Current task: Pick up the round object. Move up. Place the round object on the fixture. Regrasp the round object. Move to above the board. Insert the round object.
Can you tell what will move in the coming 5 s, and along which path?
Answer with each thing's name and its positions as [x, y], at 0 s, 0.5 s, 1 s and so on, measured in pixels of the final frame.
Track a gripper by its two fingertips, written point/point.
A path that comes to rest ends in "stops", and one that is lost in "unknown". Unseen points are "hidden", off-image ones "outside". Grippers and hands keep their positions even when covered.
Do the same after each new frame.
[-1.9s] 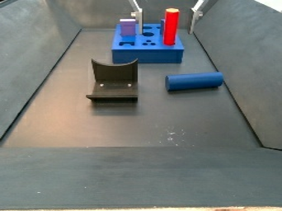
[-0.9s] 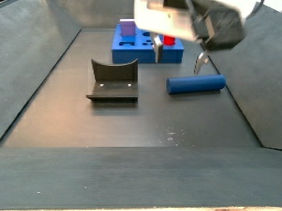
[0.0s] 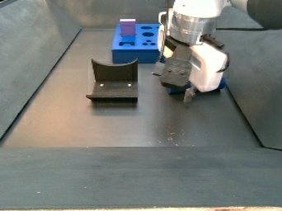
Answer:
blue cylinder: [196, 84] [196, 84] [197, 85] [196, 87] [197, 87] [201, 71] [205, 53] [210, 31] [196, 22] [171, 25] [149, 25]
gripper: [170, 81]/[185, 99] [174, 81]/[188, 100] [179, 87]/[185, 95] [178, 88]/[184, 97] [179, 86]/[185, 94] [182, 72]/[189, 80] [185, 55]/[193, 63] [190, 32]/[200, 39] [174, 30]/[185, 35] [154, 32]/[166, 36] [138, 34]/[151, 37]

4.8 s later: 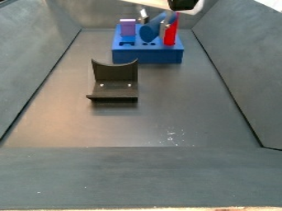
blue cylinder: [158, 26] [135, 23] [119, 17] [113, 22] [113, 41] [114, 54] [114, 59] [114, 65] stops
gripper: [143, 34]/[156, 37] [125, 31]/[140, 33] [108, 25]/[125, 26] [102, 28]/[121, 27] [106, 55]/[122, 54] [106, 79]/[121, 78] [96, 76]/[128, 76] [91, 55]/[127, 54] [87, 28]/[124, 26] outside outside

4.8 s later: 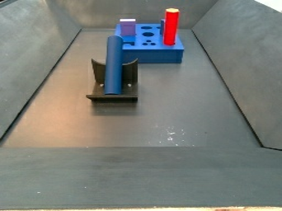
blue cylinder: [114, 65] [114, 65] [114, 65] [114, 65] [114, 65] [114, 65] [114, 65] [114, 65] [112, 63] [107, 51] [103, 31]
gripper: outside outside outside outside outside outside [94, 15]/[130, 12] [96, 41]/[129, 40] [107, 53]/[121, 53] [99, 36]/[115, 34] [92, 9]/[109, 5]

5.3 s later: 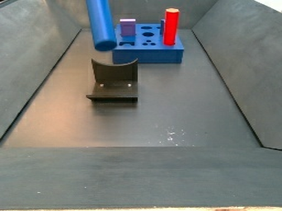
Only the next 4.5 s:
blue cylinder: [100, 19] [111, 3] hidden hidden hidden hidden [151, 1] [149, 7] [149, 14] [151, 18]
gripper: outside outside outside outside outside outside outside outside outside [146, 1]/[157, 2]

